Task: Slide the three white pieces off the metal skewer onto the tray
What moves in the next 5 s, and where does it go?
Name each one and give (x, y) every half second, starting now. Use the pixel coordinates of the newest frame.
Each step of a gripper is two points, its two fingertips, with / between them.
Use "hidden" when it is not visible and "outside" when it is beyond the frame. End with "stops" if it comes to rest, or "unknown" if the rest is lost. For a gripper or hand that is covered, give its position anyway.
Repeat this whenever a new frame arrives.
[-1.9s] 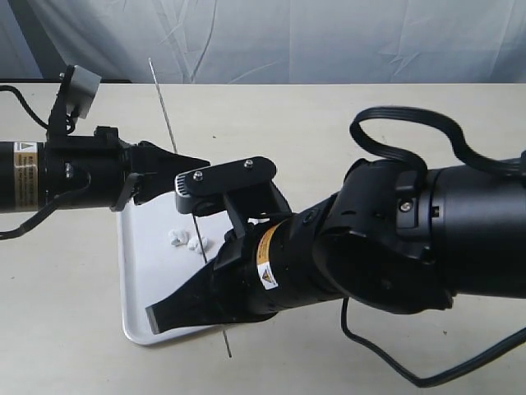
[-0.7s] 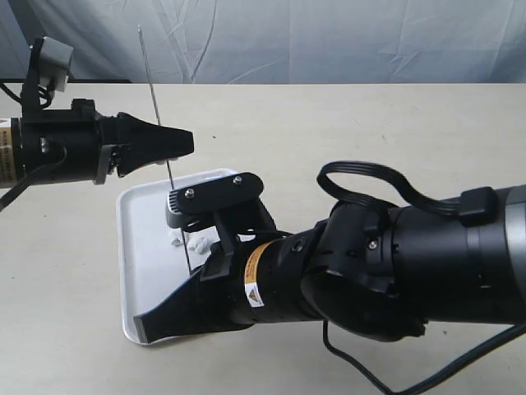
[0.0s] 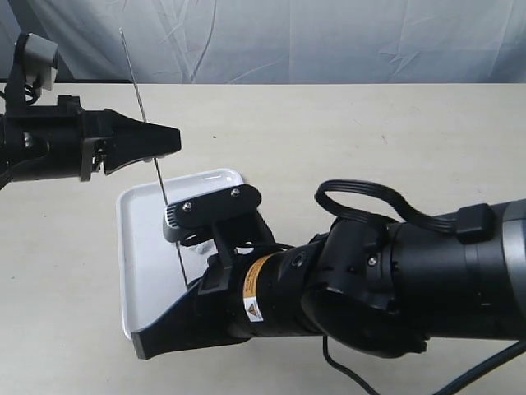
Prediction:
metal skewer: (160, 182) (161, 188) (190, 188) (219, 189) (195, 160) (191, 169) (193, 173) (191, 169) (186, 167) (182, 165) (180, 160)
small white piece: (152, 149) (151, 155) (182, 153) (213, 151) (190, 123) (185, 133) (187, 137) (183, 132) (179, 127) (175, 122) (173, 113)
robot's left gripper: (181, 137)/(182, 136) (180, 145)/(182, 144) (169, 119)/(174, 113) (173, 143)/(178, 138) (171, 137)/(178, 127) (191, 133)/(201, 125) (192, 134)/(198, 130) (190, 129)/(191, 127) (177, 123)/(178, 122) (176, 118)/(177, 117) (176, 97)/(177, 96)
robot's right gripper: (184, 325)/(186, 324) (189, 330)/(191, 329) (218, 360)/(220, 359) (228, 316)/(230, 316) (206, 294)/(207, 293) (205, 307)/(206, 306) (206, 308)/(208, 307) (205, 307)/(206, 306) (194, 314)/(195, 313) (194, 317)/(195, 316) (188, 311)/(190, 311)

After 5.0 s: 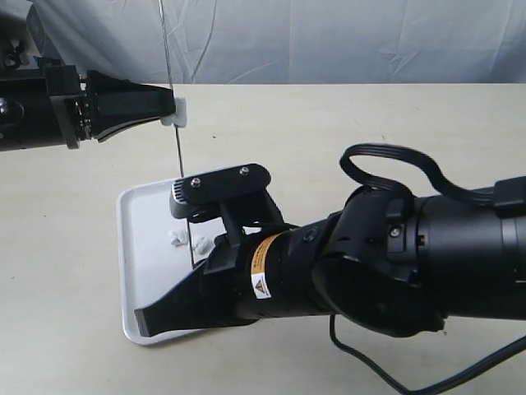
metal skewer: (180, 160) (219, 234) (218, 245) (218, 245) (198, 218) (226, 167) (204, 142) (198, 196) (210, 238) (205, 253) (205, 273)
small white piece: (173, 113) (146, 34) (143, 11) (135, 162) (162, 252) (165, 251) (176, 253) (178, 253) (178, 253) hidden hidden
robot's left gripper: (176, 97)/(177, 96) (153, 15)/(153, 13) (148, 4)/(148, 2) (137, 159)/(138, 158) (165, 246)/(167, 246) (162, 245)/(170, 244) (152, 212)/(180, 208) (46, 64)/(83, 62) outside/(27, 22) outside/(28, 22) outside/(34, 27)
robot's right gripper: (188, 311)/(190, 311) (238, 371)/(239, 370) (239, 381)/(240, 380) (238, 380)/(240, 379) (218, 351)/(220, 350) (256, 294)/(258, 293) (247, 261)/(248, 260) (232, 300)/(233, 299) (257, 342)/(258, 341) (237, 363)/(239, 362) (233, 366)/(249, 356)

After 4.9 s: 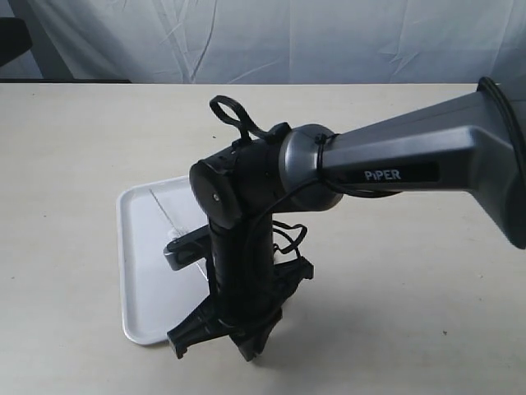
robot's left gripper: outside/(33, 26) outside/(36, 27) outside/(2, 16) outside outside outside outside outside outside outside outside
robot's right gripper: (237, 363)/(245, 359) (235, 336)/(255, 323) (261, 194)/(263, 192) (457, 83)/(457, 83) (523, 210)/(523, 210) outside outside outside outside outside outside

